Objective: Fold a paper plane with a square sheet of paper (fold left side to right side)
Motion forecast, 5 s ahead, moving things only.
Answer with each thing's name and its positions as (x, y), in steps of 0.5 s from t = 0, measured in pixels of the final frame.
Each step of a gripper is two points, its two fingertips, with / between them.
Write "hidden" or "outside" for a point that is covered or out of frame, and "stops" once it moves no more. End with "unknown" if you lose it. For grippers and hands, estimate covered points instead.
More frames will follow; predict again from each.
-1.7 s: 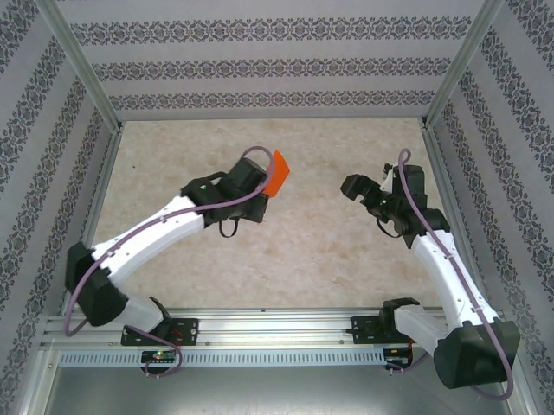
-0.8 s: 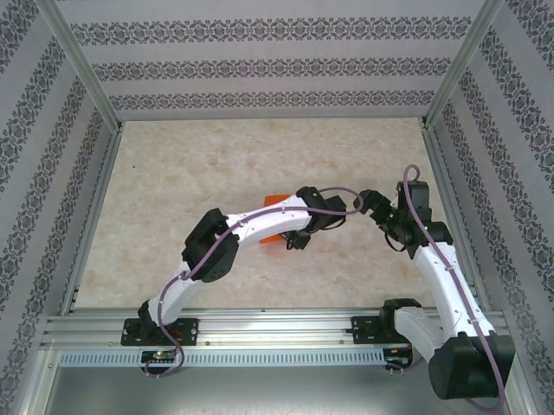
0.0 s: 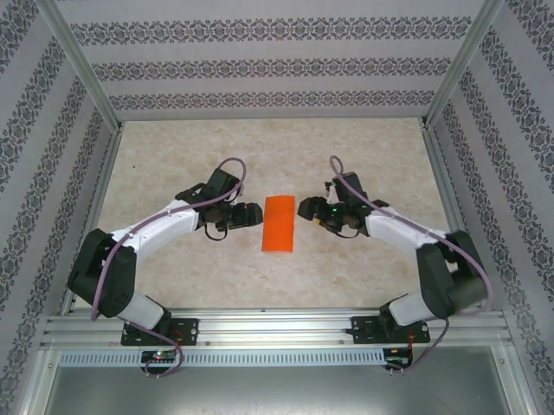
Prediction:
robot's left gripper: (238, 224)/(259, 220) (245, 224)/(263, 216) (248, 228)/(264, 221) (255, 231)/(269, 224) (260, 231)/(271, 224) (270, 229)/(278, 224) (272, 227)/(275, 225) stops
robot's right gripper: (299, 213)/(314, 221) (273, 198)/(287, 205) (275, 203)/(289, 209) (277, 203)/(290, 208) (277, 204)/(290, 208) (277, 203)/(290, 208) (277, 203)/(292, 208) (289, 216)/(308, 214) (268, 257)/(283, 240) (264, 254)/(276, 237) (267, 247)/(272, 240)

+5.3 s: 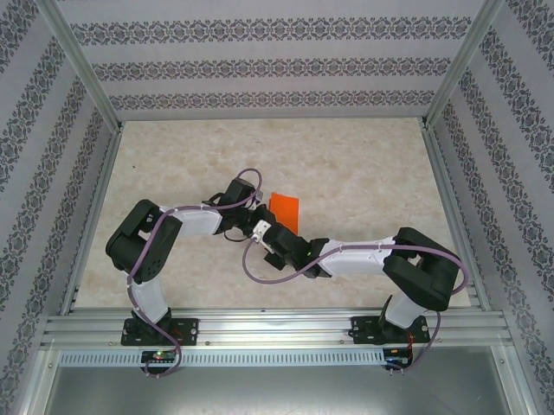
robot's left gripper: (275, 227)/(277, 226) (262, 225)/(272, 219) (264, 212)/(269, 209) (282, 210)/(285, 208) (284, 214)/(287, 212) stops
robot's right gripper: (270, 245)/(270, 245) (268, 247)/(268, 247) (270, 248)/(270, 248) (270, 248)/(270, 248) (271, 248)/(271, 248) (278, 239)/(278, 239) (285, 236)/(285, 236) (289, 234)/(289, 233) stops

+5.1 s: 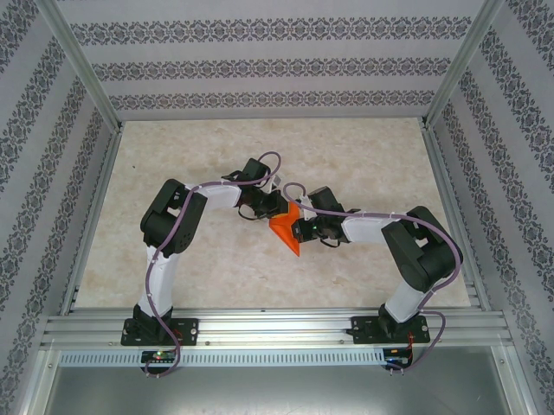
robot's left gripper: (285, 214)/(288, 213) (285, 214)/(288, 213) (286, 215)/(288, 214) (286, 215)/(288, 214) (286, 215)/(288, 214) (285, 214)/(291, 212) (271, 201)/(279, 197) (282, 219)/(286, 217) (283, 223)/(287, 221) (277, 228)/(282, 226) (277, 230)/(281, 228)

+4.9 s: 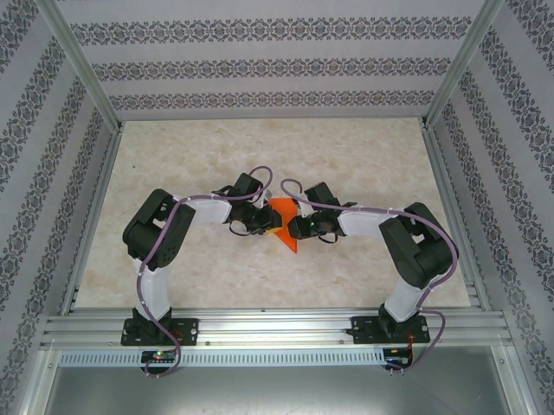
robot's left gripper: (277, 230)/(281, 228) (277, 230)/(281, 228) (277, 230)/(281, 228) (277, 230)/(281, 228) (277, 230)/(281, 228) (275, 228)/(280, 226) (287, 235)/(291, 234) (287, 240)/(291, 239) (286, 240)/(289, 238) (273, 223)/(276, 221) (260, 213)/(267, 210)
robot's right gripper: (290, 231)/(293, 231) (291, 225)/(299, 224) (279, 247)/(286, 248) (283, 249)/(290, 250) (286, 250)/(292, 251) (292, 252)/(293, 252) stops

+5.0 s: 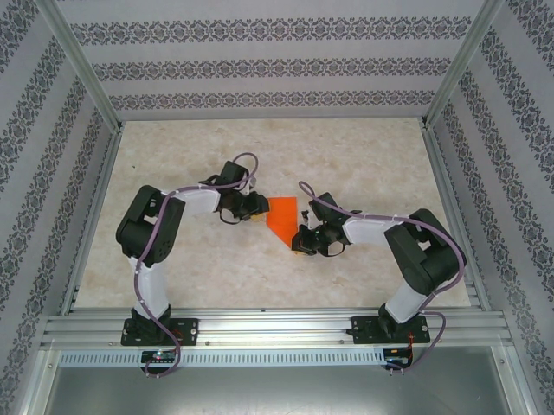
robot's left gripper: (261, 214)/(268, 211) (244, 208)/(255, 202) (259, 228)/(270, 222) (269, 225)/(279, 220) (276, 224)/(279, 222) (276, 224)/(279, 222) (276, 223)/(279, 221) (276, 223)/(279, 222) (276, 222)/(279, 220) (271, 220)/(281, 215) (257, 202)/(269, 193)
robot's right gripper: (292, 250)/(293, 250) (290, 224)/(296, 226) (287, 223)/(293, 224) (290, 225)/(296, 225) (290, 222)/(301, 222) (284, 246)/(295, 242) (287, 245)/(296, 242) (289, 245)/(296, 242) (291, 244)/(295, 243) (291, 241)/(294, 240) (289, 239)/(291, 239)

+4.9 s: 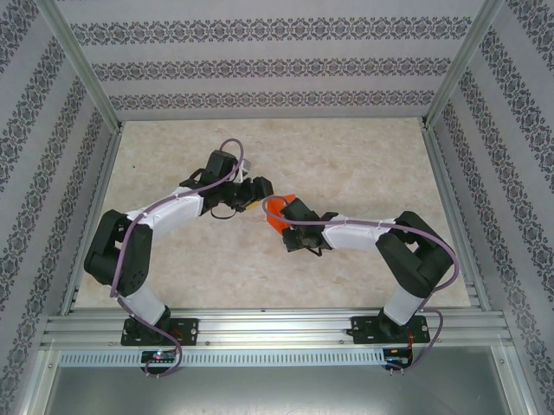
robot's left gripper: (259, 202)/(272, 193) (263, 215)/(271, 209) (276, 221)/(281, 217) stops

